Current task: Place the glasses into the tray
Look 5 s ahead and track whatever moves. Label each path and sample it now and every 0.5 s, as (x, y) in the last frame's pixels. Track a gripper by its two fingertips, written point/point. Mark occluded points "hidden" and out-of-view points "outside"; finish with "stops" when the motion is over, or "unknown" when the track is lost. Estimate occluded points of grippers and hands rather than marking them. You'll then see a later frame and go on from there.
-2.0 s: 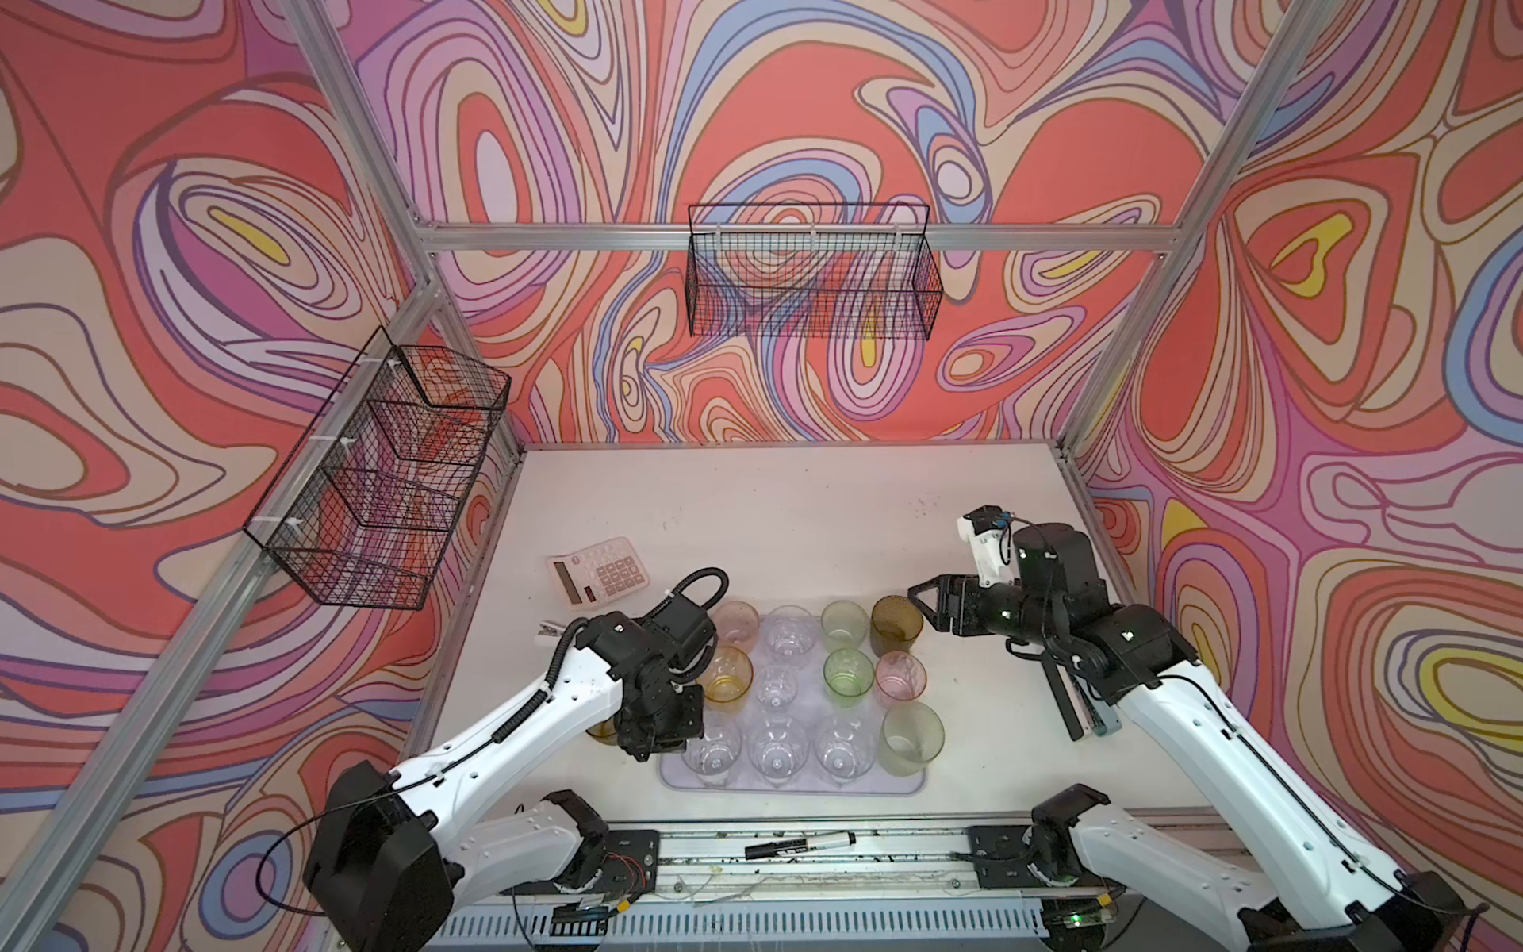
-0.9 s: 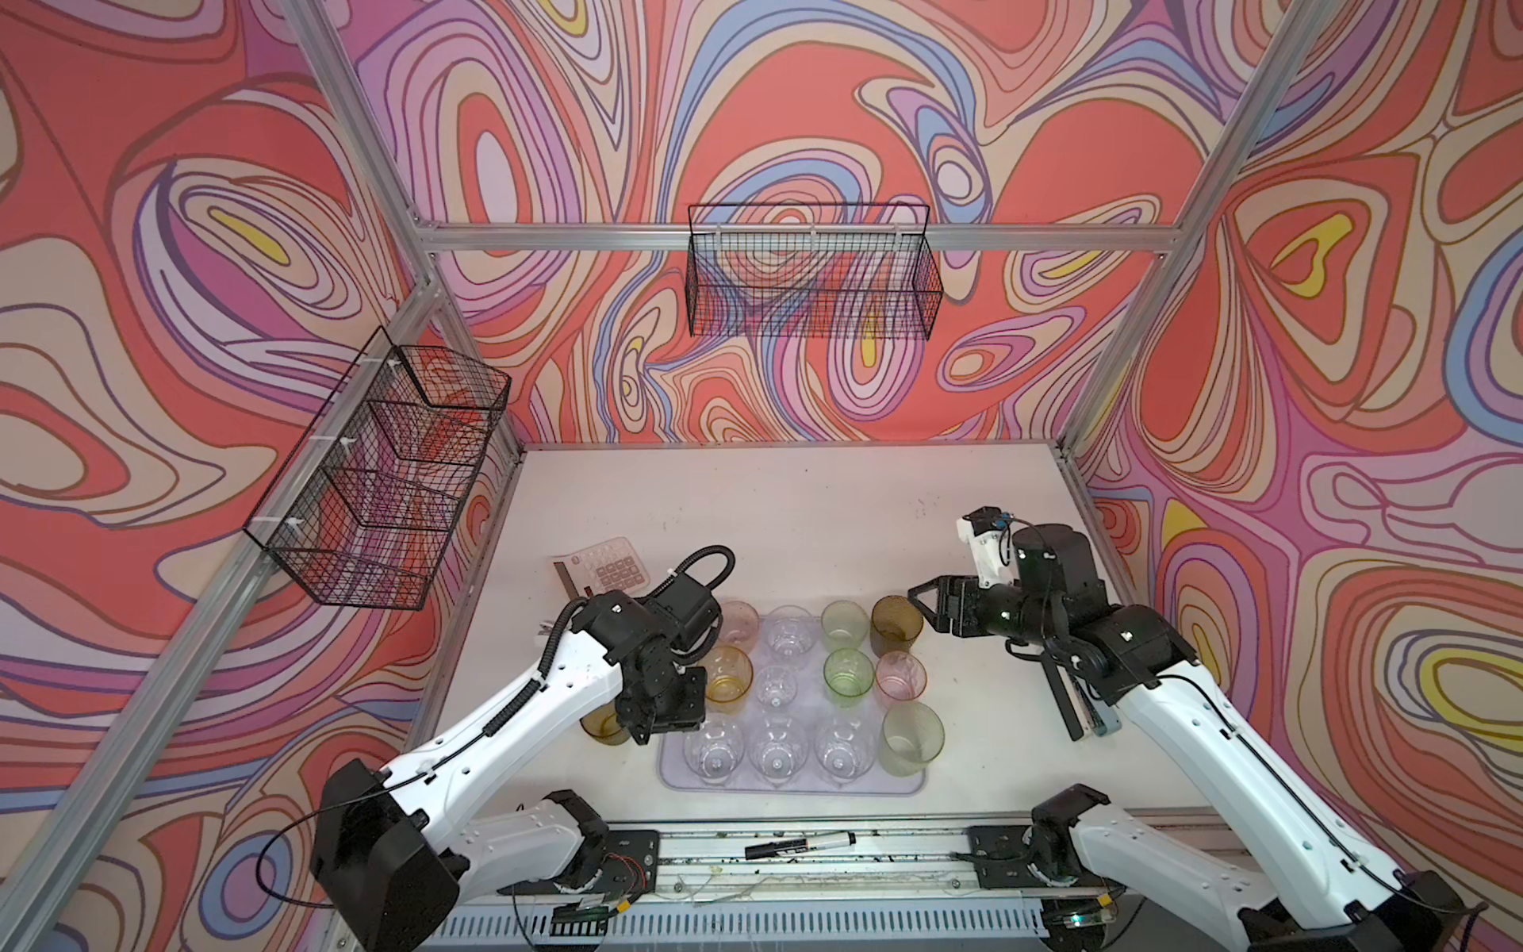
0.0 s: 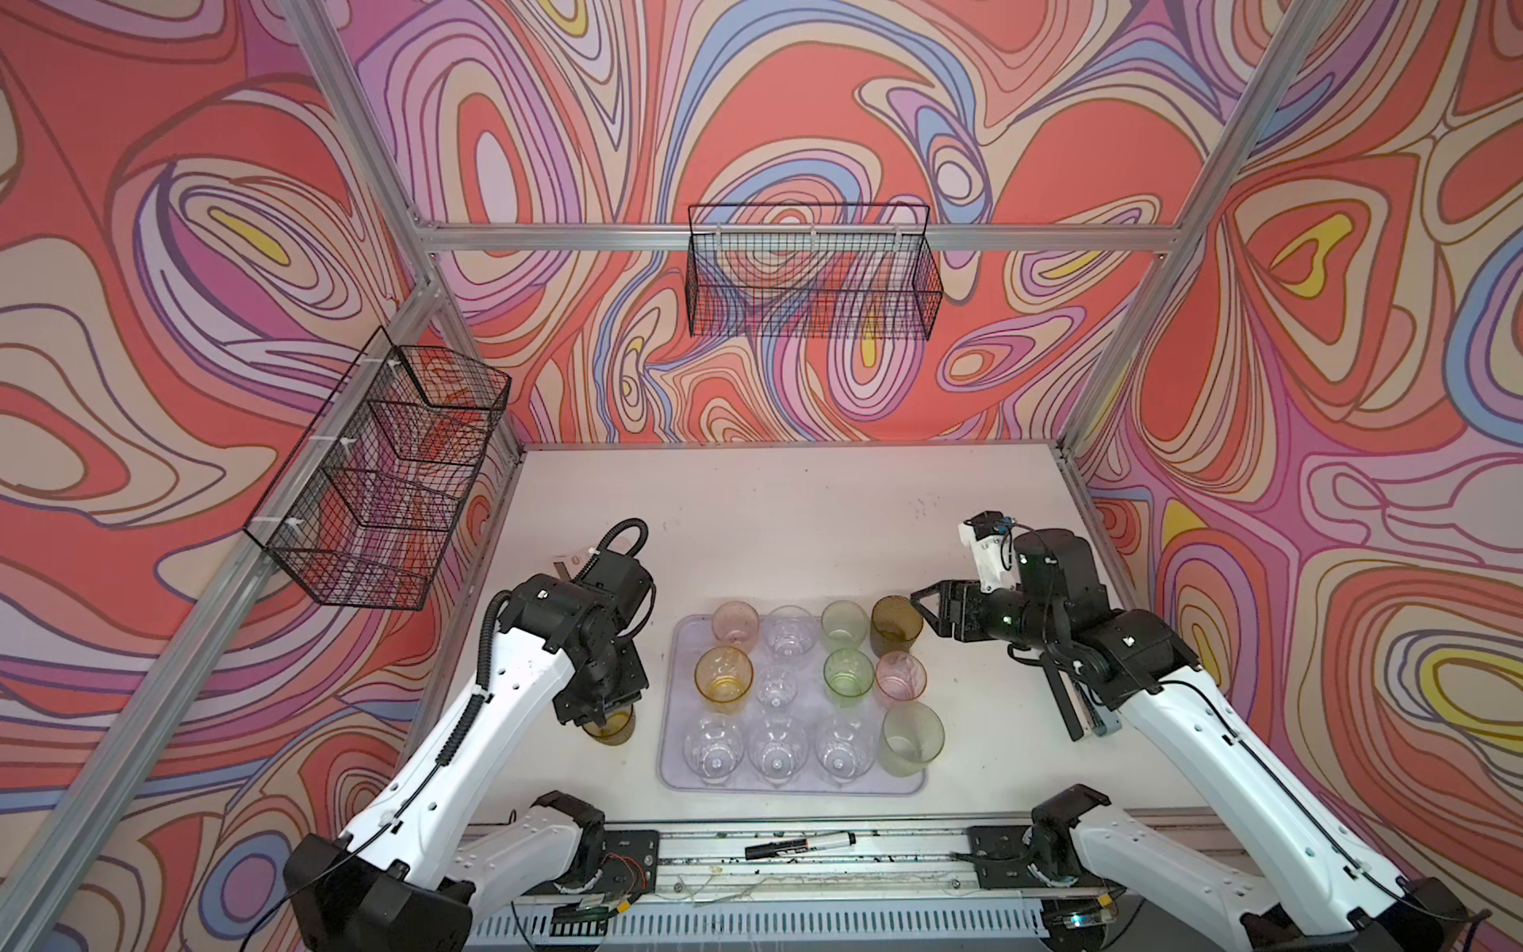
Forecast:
dark amber glass: (609, 716) (609, 716) (609, 716) (609, 716) (612, 716) (619, 716) (621, 698) (633, 668) (645, 635) (656, 627) (676, 633)
robot's left gripper: (598, 712)/(623, 701) (581, 730)/(603, 713) (583, 744)/(602, 727) (587, 742)/(605, 725) (595, 743)/(605, 733) (599, 738)/(602, 735) (597, 717)/(599, 715) (603, 674)/(606, 673) (619, 645)/(621, 644) (632, 630)/(634, 629) (653, 633)/(655, 633)

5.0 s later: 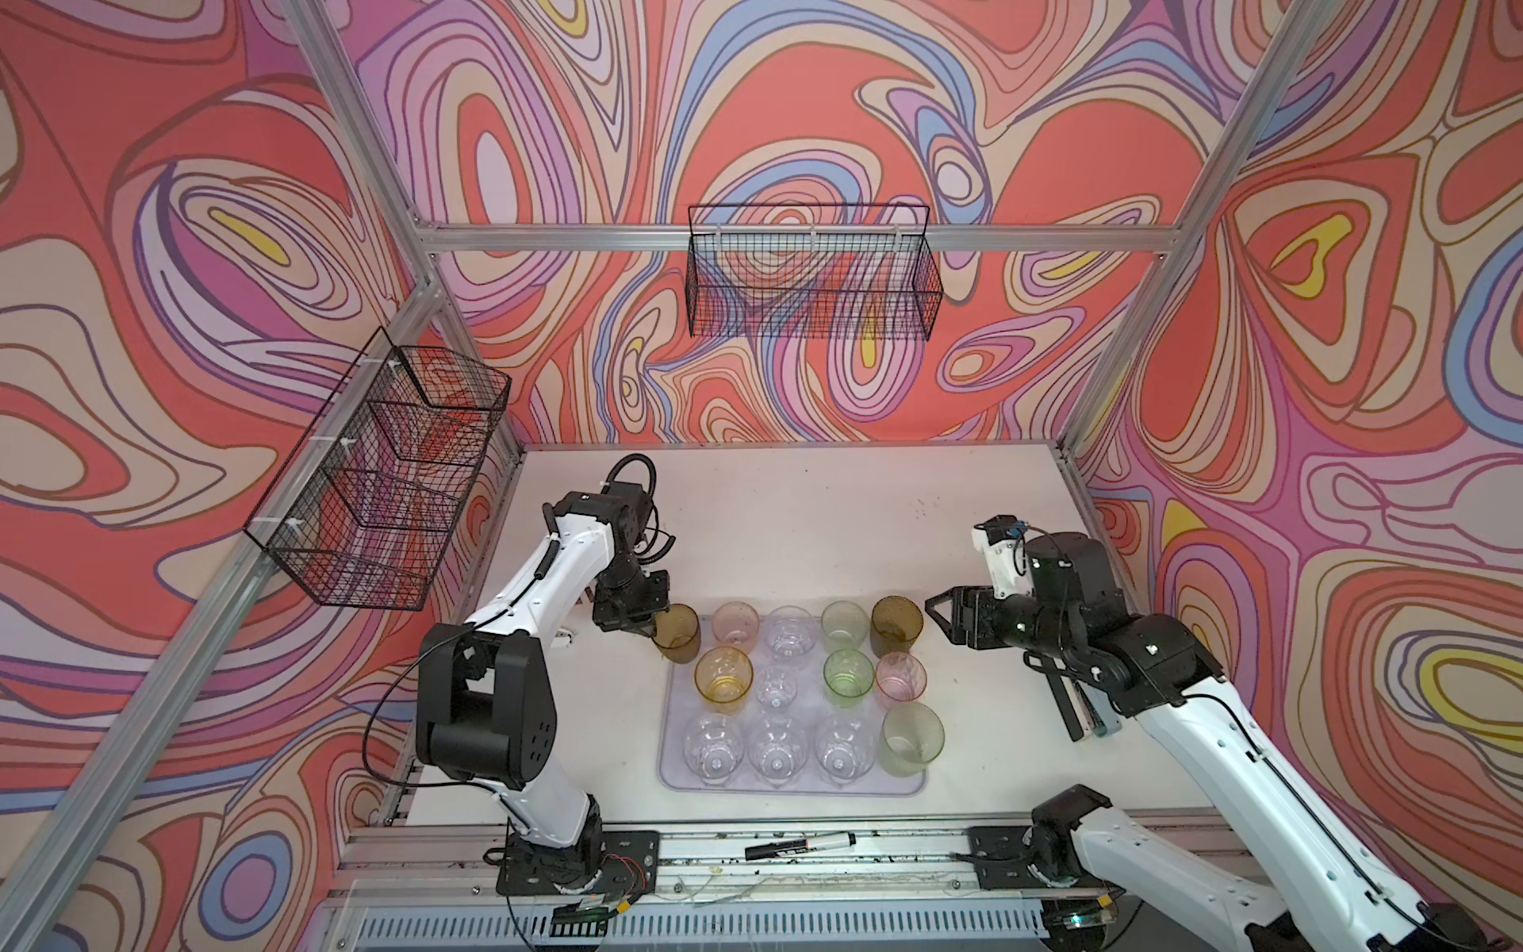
robot's left gripper: (653, 633)/(655, 633) (662, 638)/(664, 637) (664, 640)/(666, 639) (663, 642)/(667, 641) (660, 644)/(675, 641) (629, 617)/(691, 608) (591, 560)/(657, 551) (546, 568)/(610, 554) (556, 579)/(614, 566) (567, 588)/(622, 577) (578, 588)/(633, 582)
robot's right gripper: (928, 605)/(965, 603) (928, 604)/(966, 603) (929, 604)/(966, 603) (929, 605)/(967, 603) (929, 605)/(967, 603) (922, 599)/(967, 597) (921, 561)/(979, 557) (957, 512)/(1016, 515) (969, 532)/(1025, 536) (962, 551)/(1015, 554) (952, 553)/(1003, 552)

